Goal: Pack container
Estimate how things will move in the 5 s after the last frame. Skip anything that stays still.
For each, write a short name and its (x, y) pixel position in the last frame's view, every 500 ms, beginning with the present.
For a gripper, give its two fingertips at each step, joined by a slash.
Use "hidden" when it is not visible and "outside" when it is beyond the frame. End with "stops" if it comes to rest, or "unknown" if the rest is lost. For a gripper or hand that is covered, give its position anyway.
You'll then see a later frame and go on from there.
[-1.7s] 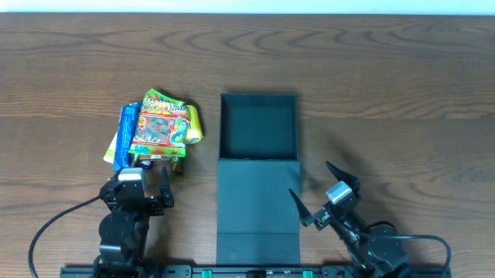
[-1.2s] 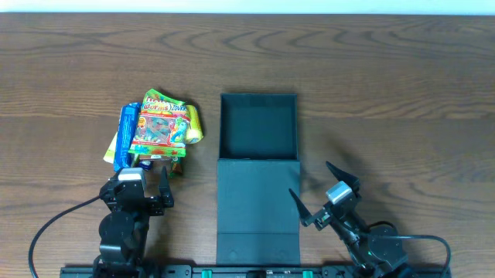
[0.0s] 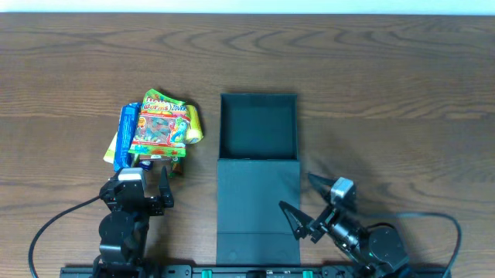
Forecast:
dark green box with hinged lid: (258, 178) (258, 178) (258, 178) (260, 177) (268, 172) (276, 166) (286, 158) (293, 135) (291, 106) (290, 80) (285, 75)
robot's right gripper: (281, 204)/(306, 177) (290, 186)/(309, 174) (273, 85)/(307, 70) (262, 82)/(287, 57) (270, 98)/(288, 79) (292, 101)/(307, 86) (342, 101)/(355, 96) (366, 102)/(371, 102) (370, 106)/(374, 108) (352, 105)/(363, 117) (343, 96)/(369, 119)

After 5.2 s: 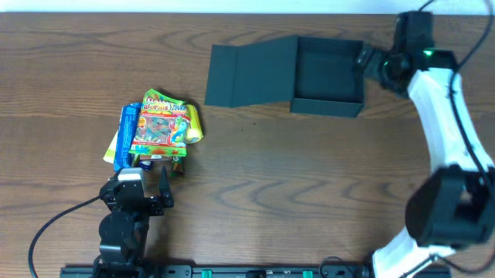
dark green box with hinged lid: (285, 75) (285, 75) (285, 75) (292, 76) (299, 79) (275, 84) (262, 88) stops
robot's right gripper: (360, 61)/(395, 78) (316, 98)/(343, 76) (311, 111)/(330, 91) (313, 107)/(318, 103) (296, 108)/(296, 108) (251, 104)/(251, 104) (213, 102)/(246, 105) (268, 93)/(304, 81) (300, 101)/(309, 98) (300, 110)/(300, 110) (297, 111)/(297, 111)

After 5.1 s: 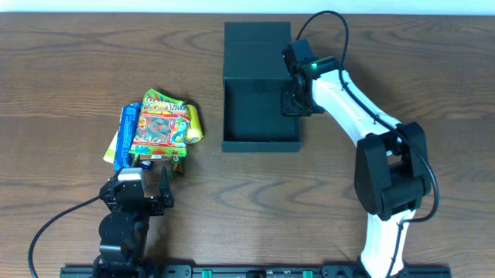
robot's left gripper: (124, 172)/(164, 171) (124, 172)/(164, 171) (124, 172)/(164, 171) (124, 172)/(164, 171) (124, 172)/(164, 171) (160, 170)/(190, 174) (145, 143)/(184, 145) (151, 111)/(189, 113) (153, 122)/(188, 123) (131, 122)/(169, 121) (101, 122)/(140, 119)
robot's right gripper: (297, 112)/(297, 112) (293, 116)/(293, 116) (272, 99)/(308, 98) (281, 93)/(320, 82) (293, 153)/(330, 140) (286, 157)/(322, 143) (291, 121)/(328, 109) (319, 96)/(358, 90) (321, 88)/(361, 83) stops

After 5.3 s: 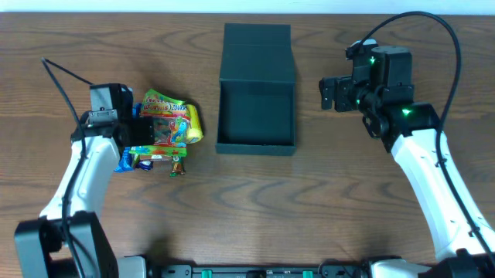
long blue cookie packet: (126, 137) (126, 137) (125, 137) (124, 138) (123, 139) (116, 109) (135, 81) (196, 88) (258, 95) (258, 97) (257, 100)
robot's left gripper: (108, 129)/(146, 128) (104, 132)/(140, 129) (111, 132)/(140, 129) (114, 132)/(138, 129) (114, 139)/(131, 136) (111, 126)/(124, 123) (147, 64)/(163, 64) (242, 79)/(254, 85) (263, 83)/(264, 96) stops
robot's right gripper: (321, 83)/(361, 78) (321, 84)/(361, 79) (321, 84)/(361, 79) (321, 84)/(361, 79) (321, 84)/(361, 79) (321, 84)/(361, 79) (340, 79)/(380, 82) (358, 82)/(397, 89) stops

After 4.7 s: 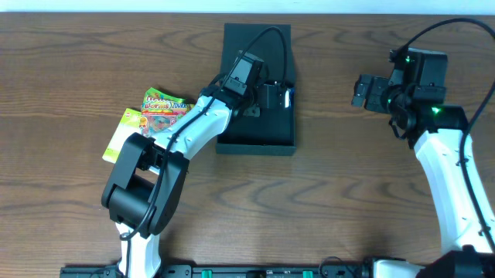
robot's left gripper: (263, 83)/(263, 96) (263, 80)/(263, 99) (260, 68)/(265, 89) (262, 78)/(268, 99) (180, 81)/(202, 94) (163, 109)/(199, 113) (160, 115)/(191, 116) (160, 118)/(179, 118) (170, 118)/(171, 118) (148, 120)/(177, 121) (133, 113)/(169, 110)

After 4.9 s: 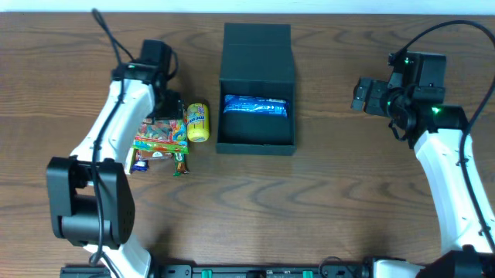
dark green box with hinged lid: (257, 90) (257, 90) (257, 90) (261, 90) (270, 90) stops
long blue cookie packet: (255, 106) (255, 106) (255, 106) (260, 106) (270, 106) (272, 106) (272, 106) (272, 106) (272, 106) hidden (272, 106)
colorful gummy worms bag: (160, 123) (162, 123) (164, 124) (173, 124) (186, 124) (188, 122) (192, 114) (206, 87) (245, 83) (277, 107) (278, 120)
yellow candy bottle: (198, 123) (199, 123) (202, 123) (210, 124) (223, 127) stops
green and brown chocolate bar: (179, 151) (179, 151) (180, 151) (185, 151) (193, 153) stops
robot's left gripper: (134, 113)/(171, 112) (139, 118)/(174, 115) (144, 120)/(173, 117) (158, 119)/(180, 118) (174, 118)/(195, 119) (183, 119)/(192, 120) (186, 117)/(189, 117) (188, 80)/(188, 80) (244, 74)/(244, 74) (281, 92)/(281, 93) (278, 79)/(291, 112)

